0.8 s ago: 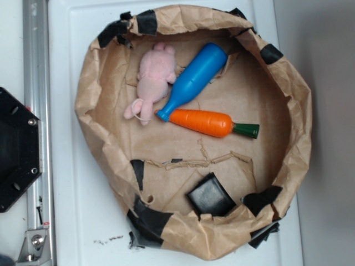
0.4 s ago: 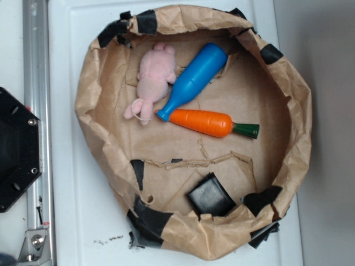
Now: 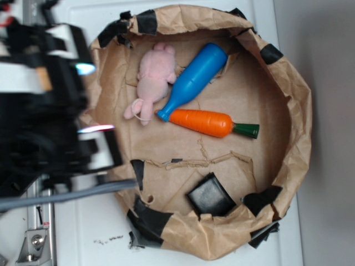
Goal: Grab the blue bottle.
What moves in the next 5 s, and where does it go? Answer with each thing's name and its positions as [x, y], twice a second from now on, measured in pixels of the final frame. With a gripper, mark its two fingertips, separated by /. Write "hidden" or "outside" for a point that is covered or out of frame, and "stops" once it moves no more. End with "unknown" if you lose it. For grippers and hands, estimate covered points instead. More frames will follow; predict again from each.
blue plastic bottle: [194, 80] [194, 80] [194, 80] [170, 92] [152, 111] hidden [164, 101] [164, 99] [162, 102] [168, 109] [174, 114]
orange toy carrot: [207, 123] [208, 123] [212, 123] [156, 145] [159, 148] [159, 148] [162, 137] [168, 128] [159, 136] [156, 138] [158, 135]
pink plush bunny: [154, 80] [153, 80] [152, 81] [141, 76] [141, 76] [141, 76] hidden [148, 66] [146, 65] hidden hidden
robot's right gripper: [92, 64]/[109, 137] [200, 73]/[225, 123] [221, 63]/[241, 105] [216, 81]/[225, 108] [210, 96]/[217, 121] [160, 113]/[192, 158] [163, 91]/[186, 134] [173, 72]/[193, 118] [181, 67]/[196, 113] [185, 84]/[190, 120] [214, 105]/[218, 152]

